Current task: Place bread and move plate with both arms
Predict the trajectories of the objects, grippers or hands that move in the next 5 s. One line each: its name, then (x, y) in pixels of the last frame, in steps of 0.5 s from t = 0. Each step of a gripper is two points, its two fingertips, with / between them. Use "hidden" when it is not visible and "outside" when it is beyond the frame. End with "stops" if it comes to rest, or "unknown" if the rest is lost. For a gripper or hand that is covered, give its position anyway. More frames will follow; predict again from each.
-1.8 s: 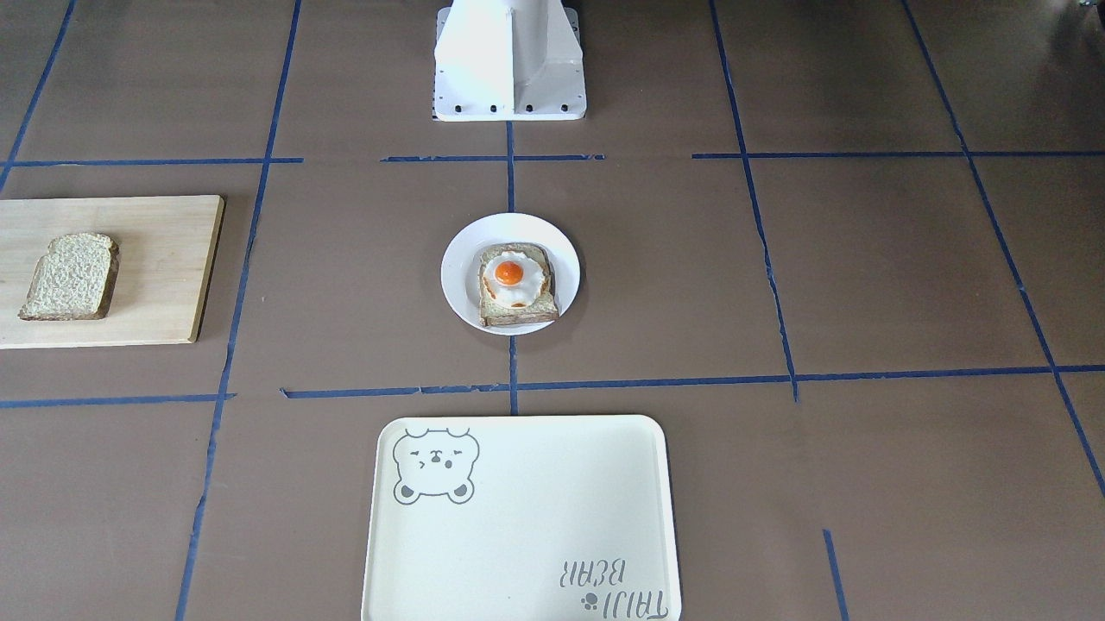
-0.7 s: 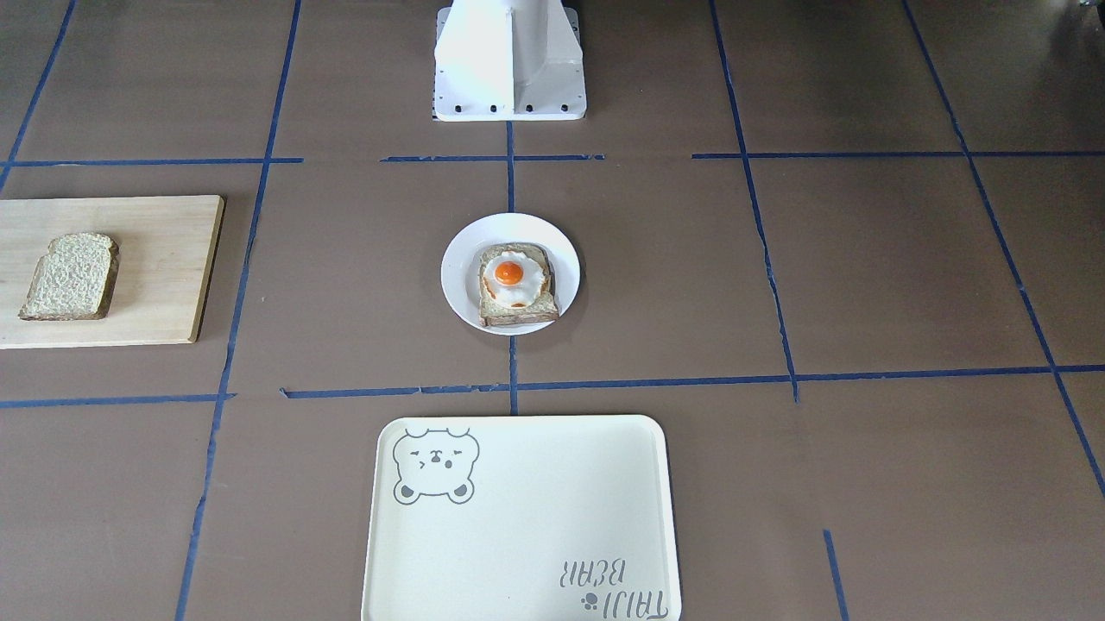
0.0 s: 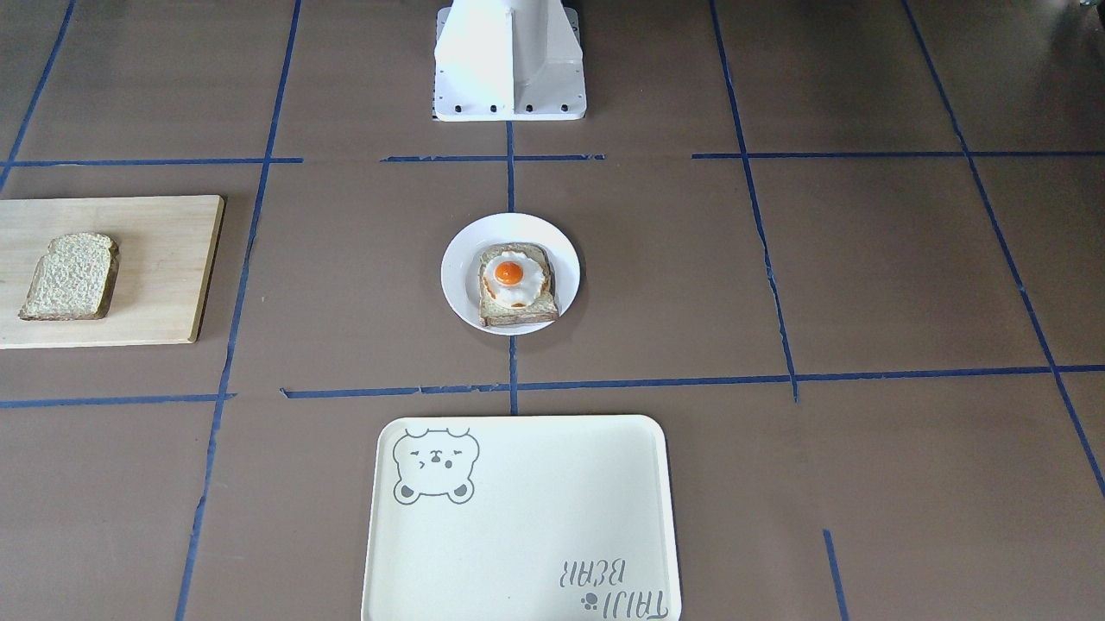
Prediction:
robot's right gripper: outside outside outside outside (32, 291)/outside (52, 281)/(10, 283) (51, 273)/(16, 274) (60, 274)/(25, 275) (64, 275)/(30, 277) (55, 276)/(42, 277) (49, 275)/(46, 275)

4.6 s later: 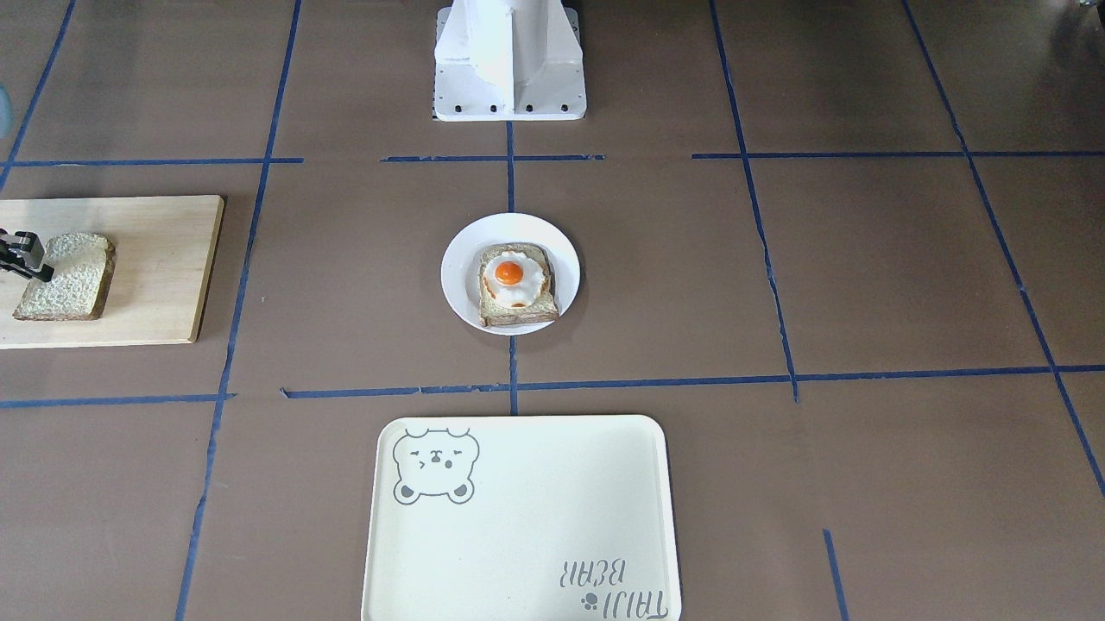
plain bread slice: (67, 276) (73, 277) (79, 278) (84, 279) (133, 297) (325, 295) (427, 284) (483, 272) (510, 265) stops
robot's right gripper: (53, 276)/(44, 276) (50, 275)/(46, 275) (52, 274)/(48, 274) (49, 265)/(48, 265) (88, 274)/(86, 274) (290, 278)/(289, 279) (463, 253)/(462, 254) (488, 248)/(486, 249) (474, 250)/(473, 250) (483, 246)/(455, 262) (427, 268)/(373, 284)

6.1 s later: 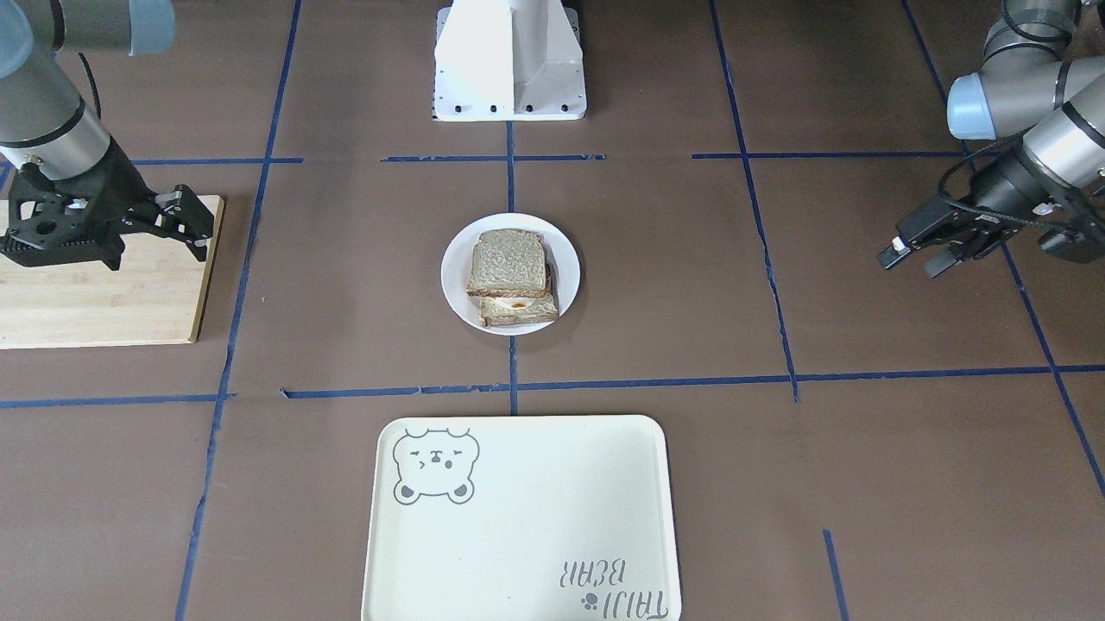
plain bread slice: (508, 262) (508, 262) (508, 262) (508, 262) (508, 262) (508, 262) (508, 262) (502, 258) (493, 252) (484, 246) (478, 312)
round white plate: (509, 274) (509, 274) (509, 274) (509, 274) (509, 274) (509, 274) (509, 274) (503, 270) (493, 262) (483, 254) (477, 318)
bread slice with fried egg: (516, 285) (516, 285) (516, 285) (516, 285) (516, 285) (516, 285) (516, 285) (511, 281) (502, 276) (493, 270) (489, 337)
robot's left gripper: (923, 273)/(881, 265) (812, 276)/(782, 267) (729, 268)/(710, 261) (629, 253)/(615, 247) (585, 255)/(573, 251) (578, 254)/(567, 250) (564, 258)/(553, 255) (561, 263)/(550, 261) (555, 265)/(547, 263) (533, 243)/(532, 243) (530, 275)/(528, 275)
robot's right gripper: (202, 255)/(124, 264) (172, 251)/(92, 260) (155, 245)/(77, 253) (139, 243)/(62, 252) (133, 243)/(56, 252) (133, 243)/(55, 251) (134, 242)/(57, 251) (131, 241)/(54, 250) (125, 240)/(48, 248) (114, 238)/(37, 247) (61, 232)/outside

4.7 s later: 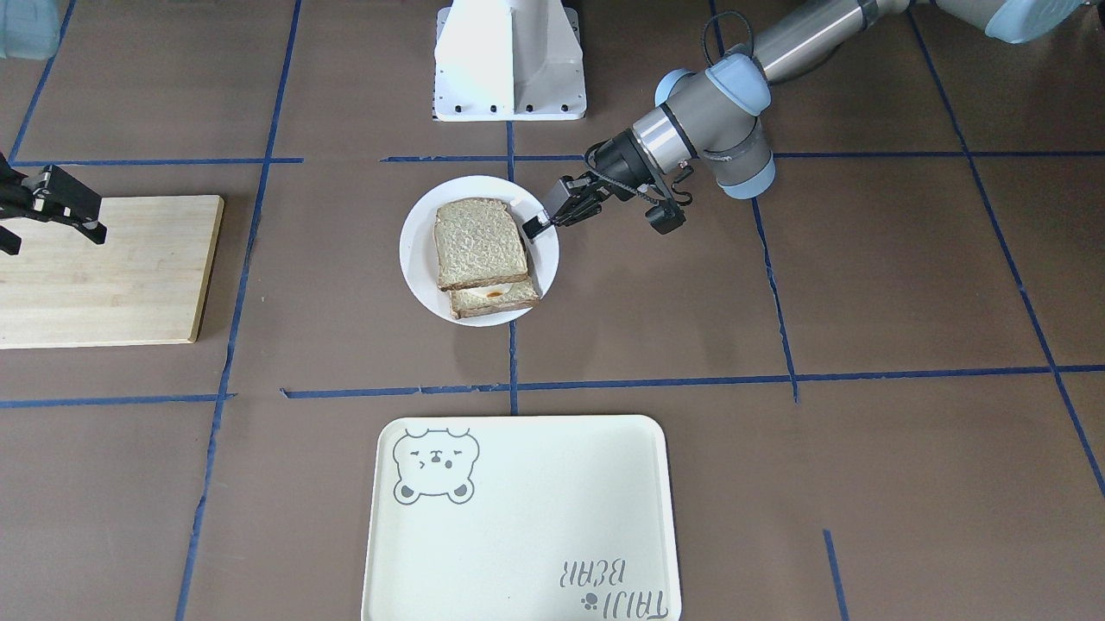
plain bread slice: (480, 243) (477, 370) (494, 431) (514, 482) (527, 514) stops
round white plate: (478, 250) (475, 376) (496, 433) (519, 482) (534, 513) stops
bread slice with fried egg: (489, 267) (490, 396) (510, 453) (532, 500) (546, 530) stops
robot's left gripper: (528, 238)/(527, 237) (526, 338)/(524, 338) (558, 452)/(556, 454) (569, 469)/(567, 471) (570, 459)/(563, 469) (665, 425)/(644, 455) (852, 408)/(831, 434) (1069, 382)/(1040, 392) outside outside outside
robot's right gripper: (100, 237)/(23, 248) (19, 223)/outside outside outside outside outside outside outside outside outside outside

